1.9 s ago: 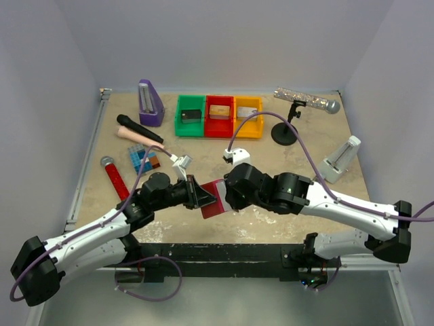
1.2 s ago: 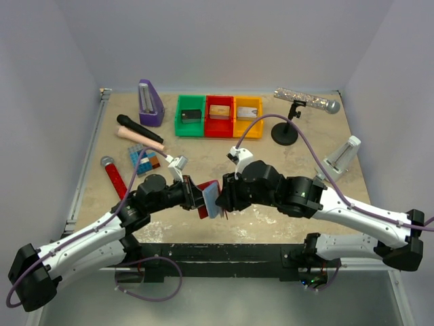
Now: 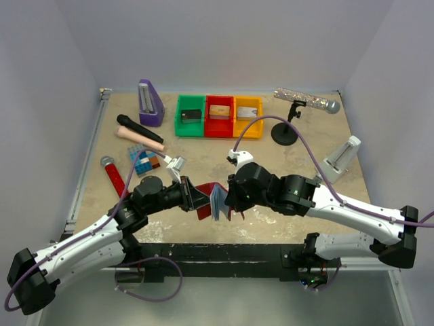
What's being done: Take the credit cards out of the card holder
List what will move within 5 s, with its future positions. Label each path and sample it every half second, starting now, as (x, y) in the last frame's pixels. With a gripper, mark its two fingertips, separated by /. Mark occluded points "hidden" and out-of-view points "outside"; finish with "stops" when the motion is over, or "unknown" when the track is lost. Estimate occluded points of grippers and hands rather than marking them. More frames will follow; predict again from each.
red card holder: (216, 201) (218, 203) (218, 205) (218, 207) (217, 207) (215, 207) (215, 208) (216, 209) (215, 210) (219, 207) (222, 201)
robot's left gripper: (212, 198)/(213, 198) (211, 199)/(215, 201) (209, 201)/(212, 204) (207, 203)/(210, 207) (207, 205)/(207, 206) (204, 205)/(209, 208) (202, 202)/(207, 205) (206, 205)/(208, 206) (203, 207)/(203, 207) (207, 202)/(207, 202) (210, 194)/(210, 194)
robot's right gripper: (227, 201)/(227, 201) (231, 202)/(231, 202) (231, 203)/(231, 203) (228, 205)/(228, 205) (225, 206)/(225, 206) (224, 207)/(224, 207) (226, 208)/(226, 208) (225, 208)/(225, 208) (224, 210)/(232, 208) (216, 199)/(217, 199) (224, 207)/(226, 206)

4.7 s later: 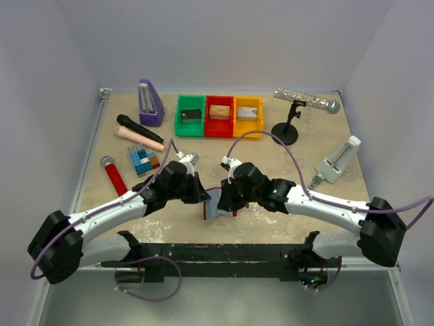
silver credit card: (212, 204) (216, 200) (218, 197) (212, 200) stops
robot's left gripper: (209, 197)/(209, 197) (213, 192)/(213, 192) (209, 188)/(216, 187) (194, 185)/(203, 184) (206, 190)/(212, 190) (209, 196)/(214, 195) (224, 194)/(229, 193) (226, 194)/(232, 193) (228, 194)/(234, 194) (229, 193)/(235, 193) (222, 192)/(228, 192)
robot's right gripper: (218, 206)/(219, 206) (225, 205)/(227, 205) (226, 206)/(228, 206) (226, 207)/(229, 207) (220, 193)/(223, 193) (229, 194)/(232, 194) (234, 204)/(238, 204) (235, 198)/(237, 198) (231, 199)/(232, 199) (231, 203)/(233, 203) (231, 203)/(232, 203)

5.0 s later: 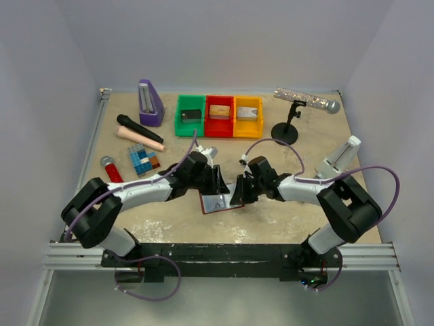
robot's left gripper: (223, 192)/(229, 191) (211, 200)/(216, 199) (210, 200)/(215, 199) (205, 200)/(211, 200) (203, 202)/(208, 202) (203, 202)/(208, 202) (205, 201)/(210, 201) (205, 201)/(210, 200) (203, 200)/(208, 199) (202, 197)/(208, 196) (206, 198)/(210, 198)
robot's right gripper: (231, 203)/(232, 203) (230, 202)/(232, 202) (224, 195)/(228, 196) (221, 198)/(225, 198) (219, 197)/(223, 197) stops

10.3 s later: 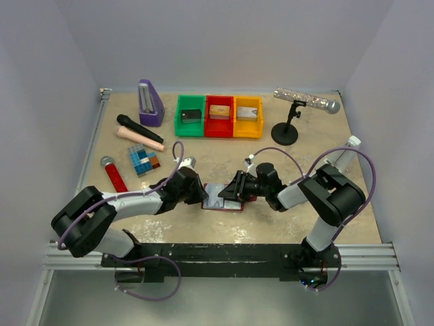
silver credit card: (214, 196) (214, 196) (215, 196) (216, 197) (217, 198) (219, 199) (220, 199) (221, 199) (222, 199) stops

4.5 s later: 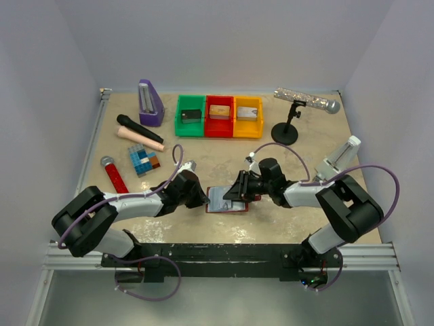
red card holder: (227, 199) (227, 199) (227, 199) (225, 198) (218, 198) (214, 198) stops
silver credit card: (224, 198) (226, 198) (227, 198) (230, 197) (234, 197) (238, 194) (232, 208) (228, 221) (222, 228) (218, 219) (214, 207)
robot's left gripper: (207, 200)/(207, 200) (207, 200)/(207, 200) (207, 200)/(207, 200) (205, 200)/(205, 200) (199, 203)/(199, 203) (192, 200)/(202, 199) (206, 191)/(211, 196) (211, 201)/(215, 212) (214, 211)/(215, 218) (212, 220)/(212, 220) (203, 201)/(203, 201)
robot's right gripper: (223, 197)/(227, 199) (226, 198)/(228, 199) (227, 198)/(228, 199) (230, 199)/(230, 199) (236, 200)/(236, 200) (242, 194)/(242, 194) (235, 217)/(235, 217) (234, 227)/(234, 227) (227, 228)/(227, 228) (224, 230)/(224, 226) (228, 213)/(232, 205)

